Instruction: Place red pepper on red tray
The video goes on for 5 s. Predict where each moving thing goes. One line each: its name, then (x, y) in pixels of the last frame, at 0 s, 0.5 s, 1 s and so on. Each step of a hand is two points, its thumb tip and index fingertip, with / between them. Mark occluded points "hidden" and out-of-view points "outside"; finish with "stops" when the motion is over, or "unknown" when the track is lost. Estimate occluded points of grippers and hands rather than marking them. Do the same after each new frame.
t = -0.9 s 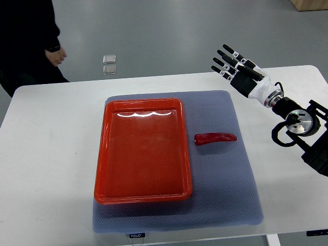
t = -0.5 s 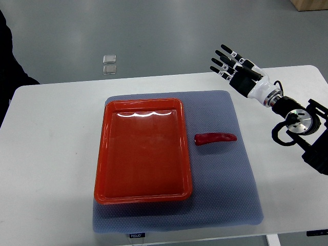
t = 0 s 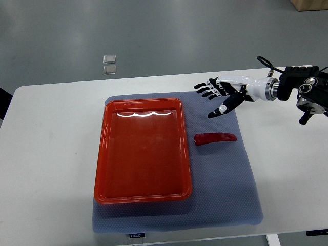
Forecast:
red pepper: (215, 138) (215, 138) (215, 138) (215, 138) (218, 135) (210, 115) (183, 102) (144, 124) (149, 136) (153, 140) (154, 141)
black and white robot hand: (209, 116)/(195, 87) (225, 136)/(205, 108) (220, 144)/(201, 115) (216, 148)/(200, 125) (219, 143)/(206, 128) (212, 121)/(200, 109) (185, 109)/(173, 98) (147, 129)/(135, 119) (150, 141)/(138, 131) (150, 141)/(131, 117) (164, 91)/(158, 63)

